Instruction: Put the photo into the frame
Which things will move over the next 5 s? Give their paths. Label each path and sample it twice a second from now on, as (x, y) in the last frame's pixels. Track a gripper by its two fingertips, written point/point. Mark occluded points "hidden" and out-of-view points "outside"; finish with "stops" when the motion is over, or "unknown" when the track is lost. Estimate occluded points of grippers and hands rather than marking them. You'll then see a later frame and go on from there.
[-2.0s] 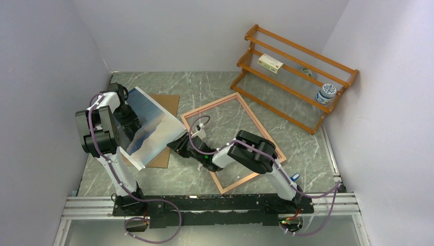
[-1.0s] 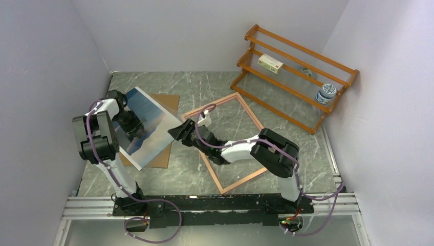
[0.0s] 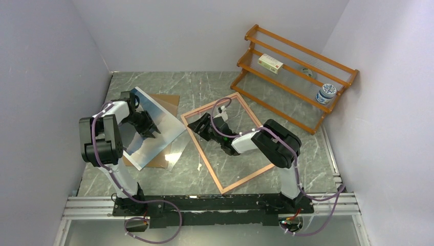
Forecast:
clear plastic sheet: (163, 126) (163, 126) (171, 121) (178, 116) (185, 114) (192, 122) (196, 129) (189, 124) (176, 113) (172, 107) (173, 104)
robot's left gripper: (155, 137)/(160, 133) (156, 137)/(161, 133) (156, 139)/(162, 135) (153, 132)/(161, 126) (146, 135)/(160, 123) (160, 146)/(166, 130) (168, 133)/(168, 127) (158, 109)/(158, 109) (149, 87)/(149, 87) (156, 92)/(156, 92) (155, 85)/(155, 85)
robot's right gripper: (188, 125)/(196, 130) (189, 127)/(198, 133) (187, 121)/(192, 125) (193, 116)/(193, 116) (214, 101)/(214, 101) (227, 105)/(227, 105) (227, 118)/(227, 118) (237, 122)/(246, 134) (255, 122)/(271, 128) (254, 131)/(269, 133) (258, 139)/(263, 140)

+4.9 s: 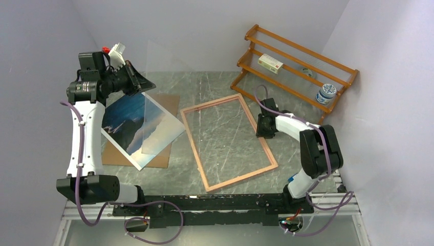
wooden picture frame: (227, 139) (220, 139) (215, 137) stops
clear plastic sheet: (173, 104) (173, 103) (176, 100) (185, 88) (193, 81) (197, 85) (199, 92) (197, 114) (199, 124) (204, 125) (209, 127)
robot's left gripper: (155, 85)/(155, 85) (155, 83)/(155, 83) (159, 80)/(159, 80) (163, 69)/(163, 69) (161, 63)/(161, 63) (162, 64)/(162, 64) (157, 79)/(162, 70) (153, 115)/(164, 103) (157, 125)/(167, 114) (165, 132)/(175, 122) (170, 131)/(179, 122)
robot's right gripper: (259, 136)/(264, 137) (251, 141)/(255, 142) (239, 122)/(255, 128) (224, 90)/(234, 97) (223, 86)/(224, 89) (229, 90)/(228, 90) (229, 96)/(229, 96) (226, 113)/(226, 113) (224, 120)/(224, 120) (231, 121)/(231, 121) (233, 124)/(233, 124)

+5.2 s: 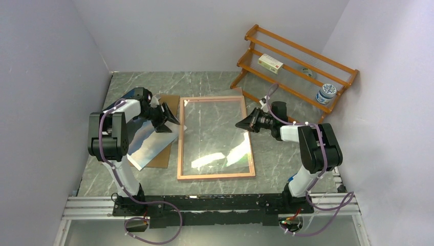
clear plastic sheet: (210, 128) (212, 128) (210, 127) (207, 124) (207, 124) (212, 127) (214, 131) (214, 133) stops
robot's left gripper: (172, 131)/(179, 123) (175, 130)/(182, 124) (169, 126)/(176, 121) (161, 121)/(170, 115) (173, 129)/(182, 122) (179, 131)/(187, 125) stops
robot's right gripper: (236, 125)/(236, 125) (236, 125)/(236, 125) (234, 105)/(234, 105) (225, 109)/(225, 109) (229, 120)/(229, 120) (232, 121)/(232, 121) (234, 126)/(234, 126) (235, 127)/(235, 127) stops

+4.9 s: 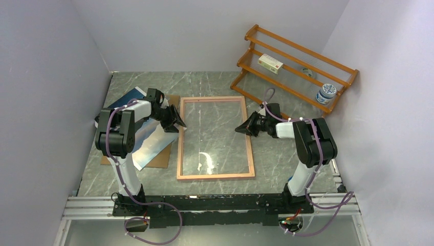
clear plastic sheet: (214, 136) (214, 136) (212, 124) (210, 125) (210, 128) (212, 133) stops
robot's left gripper: (179, 132)/(186, 127) (179, 132)/(186, 127) (178, 131)/(189, 123) (169, 129)/(182, 120) (170, 131)/(183, 122) (175, 132)/(185, 124) stops
robot's right gripper: (235, 130)/(235, 130) (235, 130)/(235, 130) (231, 119)/(231, 119) (229, 116)/(229, 116) (231, 126)/(231, 126) (233, 131)/(233, 131) (234, 133)/(235, 133) (235, 132)/(235, 132) (235, 132)/(235, 132) (233, 130)/(235, 133) (231, 126)/(240, 133)

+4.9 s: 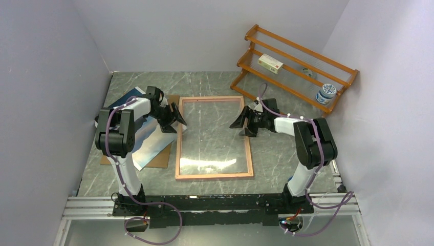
wooden picture frame: (213, 137) (213, 137) (216, 137) (219, 139) (222, 141) stops
clear plastic sheet: (213, 137) (213, 137) (216, 137) (219, 139) (222, 141) stops
robot's left gripper: (176, 132)/(186, 124) (175, 132)/(186, 125) (181, 133)/(190, 125) (182, 134)/(192, 127) (185, 136)/(194, 130) (182, 136)/(192, 131) (149, 124)/(159, 117) (140, 121)/(148, 117) (138, 125)/(145, 122) stops
robot's right gripper: (231, 127)/(239, 133) (239, 127)/(251, 133) (241, 130)/(254, 136) (236, 124)/(248, 130) (221, 126)/(232, 130) (209, 122)/(219, 126) (178, 132)/(189, 136) (169, 134)/(181, 139) (169, 129)/(180, 136) (165, 126)/(175, 133) (161, 124)/(172, 130)

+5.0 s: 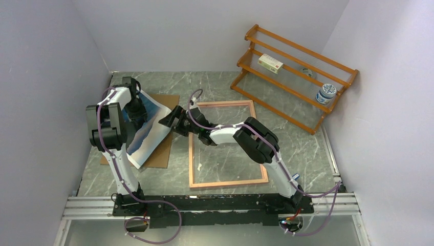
coastal landscape photo: (138, 125) (138, 126) (139, 126) (148, 126) (160, 125) (172, 125) (175, 115) (170, 102) (153, 82) (147, 87) (144, 100)
robot's left gripper: (139, 125)/(146, 122) (139, 125)/(146, 122) (139, 127)/(147, 123) (136, 105)/(150, 98) (143, 85)/(156, 75) (155, 104)/(165, 89) (161, 99)/(164, 93) (161, 85)/(161, 85) (149, 75)/(149, 75) (129, 82)/(129, 82) (127, 93)/(127, 93)
robot's right gripper: (160, 122)/(171, 128) (161, 114)/(170, 120) (169, 123)/(169, 123) (176, 106)/(176, 106) (189, 113)/(189, 113) (194, 114)/(194, 114) (196, 114)/(196, 114) (196, 122)/(205, 108) (185, 102)/(198, 102) (162, 94)/(168, 111) (157, 87)/(161, 105)

